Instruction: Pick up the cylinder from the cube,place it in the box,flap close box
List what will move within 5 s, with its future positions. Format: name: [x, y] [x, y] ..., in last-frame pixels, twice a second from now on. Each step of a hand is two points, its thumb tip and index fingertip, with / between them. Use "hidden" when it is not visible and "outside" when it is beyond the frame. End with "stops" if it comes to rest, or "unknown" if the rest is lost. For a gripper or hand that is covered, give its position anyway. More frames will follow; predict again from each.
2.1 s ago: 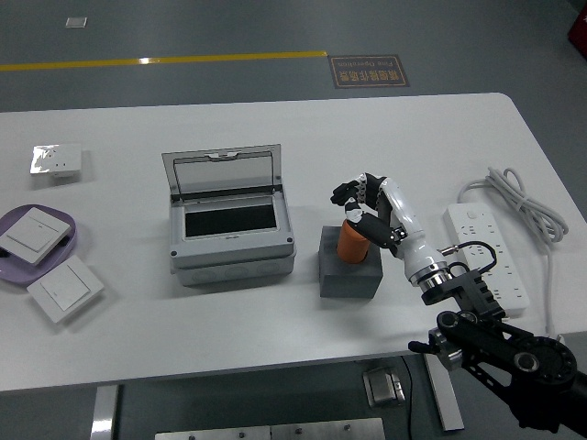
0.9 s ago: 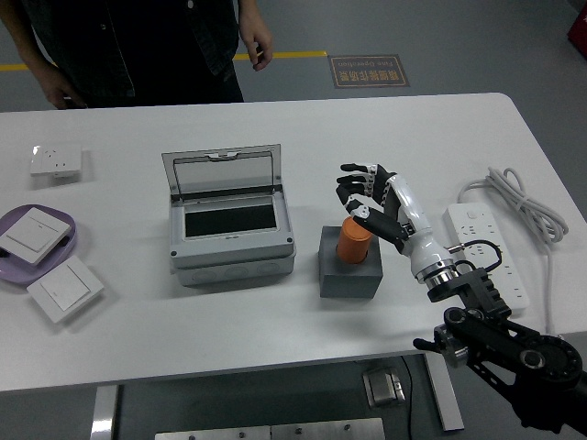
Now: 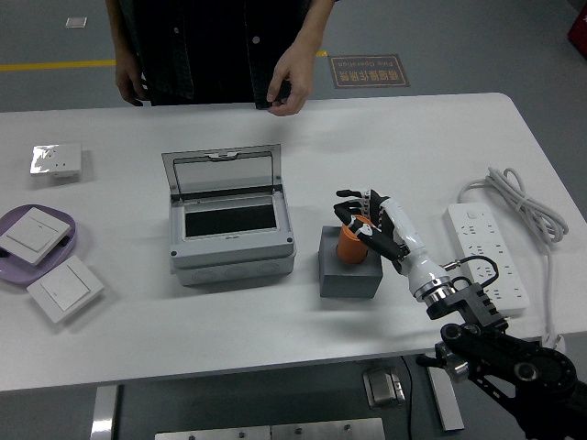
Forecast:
orange cylinder: [354, 240] [354, 240] [354, 240] [354, 240] [356, 235] [359, 227] [334, 179] [239, 195] [220, 213] [225, 216] [228, 214]
black and white robot hand: [336, 208]/[337, 193] [325, 225]/[330, 200] [319, 242]/[327, 200] [324, 235]/[327, 204] [332, 224]/[327, 207] [340, 214]/[330, 207] [313, 165]/[303, 156] [202, 187]/[190, 183] [196, 224]/[183, 206] [207, 230]/[193, 199] [210, 227]/[195, 192]
human hand on the left: [145, 97]/[142, 105] [120, 106]/[112, 112] [119, 105]/[110, 112] [125, 105]/[116, 112] [128, 104]/[120, 110] [134, 101]/[127, 108] [156, 124]/[157, 147] [192, 151]/[169, 200] stops
human hand on the right: [270, 100]/[271, 111] [243, 86]/[244, 95] [242, 88]/[243, 97] [257, 115]/[260, 124] [252, 128]/[266, 142] [252, 137]/[282, 161] [244, 148]/[285, 182] [249, 149]/[291, 179] [250, 151]/[286, 191] stops

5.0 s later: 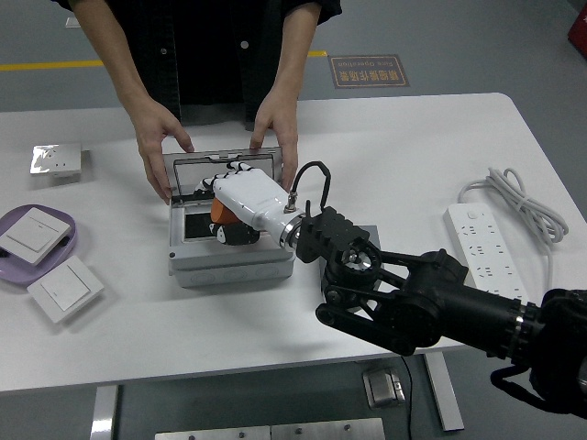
orange cylinder: [228, 214] [232, 233] stops
transparent hinged box lid: [224, 173] [224, 173] [224, 174] [224, 174] [226, 189] [229, 212] [229, 218] stops
black and white robot hand: [210, 227]/[195, 192] [207, 236]/[194, 187] [200, 159]/[207, 113] [222, 139]/[230, 111] [224, 166]/[229, 142] [212, 218]/[212, 195] [242, 201]/[241, 180] [309, 163]/[309, 145] [354, 162]/[356, 144] [376, 166]/[374, 142] [388, 156]/[388, 131]
human hand on the left: [192, 151]/[169, 201] [192, 151]/[170, 201] [192, 152]/[170, 202] [192, 152]/[170, 202] [188, 153]/[169, 200] [183, 154]/[168, 198] [74, 100]/[67, 119] outside outside outside outside
human hand on the right: [253, 150]/[287, 190] [254, 150]/[288, 188] [254, 150]/[287, 192] [256, 150]/[287, 192] [257, 152]/[288, 190] [258, 155]/[290, 188] [214, 112]/[232, 128] outside outside outside outside

